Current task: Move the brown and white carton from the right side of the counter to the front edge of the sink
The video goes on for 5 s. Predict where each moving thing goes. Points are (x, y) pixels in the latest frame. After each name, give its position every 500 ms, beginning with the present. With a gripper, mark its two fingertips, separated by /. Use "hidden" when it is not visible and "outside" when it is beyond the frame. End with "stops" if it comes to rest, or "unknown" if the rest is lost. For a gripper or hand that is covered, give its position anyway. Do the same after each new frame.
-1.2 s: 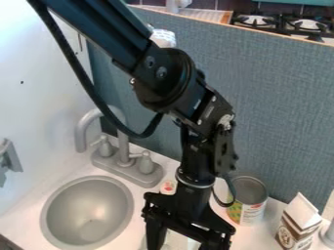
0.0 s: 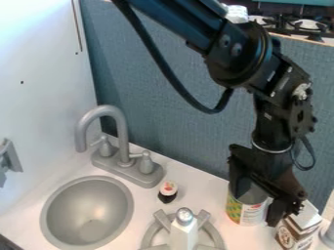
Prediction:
brown and white carton: (297, 225) (297, 225) (297, 225) (297, 227) (296, 227) (295, 222) (292, 223) (262, 225) (182, 241) (160, 247) (130, 246)
black robot gripper: (236, 197)/(271, 225) (250, 201)/(284, 228) (265, 205)/(296, 231) (274, 208)/(305, 234) (277, 208)/(307, 233) (276, 205)/(305, 229) (272, 209)/(299, 232) (240, 216)/(270, 239) (163, 238)/(200, 248) (139, 248)/(179, 248) (109, 248)/(147, 248)

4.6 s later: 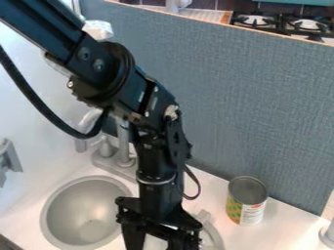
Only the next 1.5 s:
brown and white carton: (156, 248) (127, 246) (107, 244) (101, 246)
black robot gripper: (135, 248)/(175, 248) (106, 248)/(143, 248) (88, 248)/(123, 248) (81, 248)/(114, 248)

